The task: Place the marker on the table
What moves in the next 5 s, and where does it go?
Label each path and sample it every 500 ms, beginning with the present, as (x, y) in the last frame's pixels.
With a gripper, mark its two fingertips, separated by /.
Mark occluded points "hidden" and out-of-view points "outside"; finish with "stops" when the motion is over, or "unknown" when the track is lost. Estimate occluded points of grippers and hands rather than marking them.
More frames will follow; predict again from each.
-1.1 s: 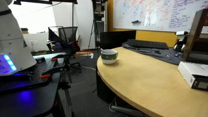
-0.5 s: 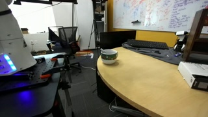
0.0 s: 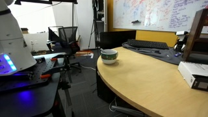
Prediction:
gray marker with blue cap: (107, 55) (107, 55) (107, 55) (107, 55) (107, 55) (107, 55) (108, 51) (110, 45) (116, 45) (122, 58) (122, 71)
gripper: (100, 19)/(96, 17) (100, 35)/(100, 33) (105, 46)/(106, 44) (107, 52)/(108, 49) (109, 54)/(110, 51) (107, 56)/(108, 53) (107, 55)/(107, 54) (109, 46)/(109, 45) (118, 43)/(117, 42) (121, 62)/(121, 60) (120, 71)/(121, 69)

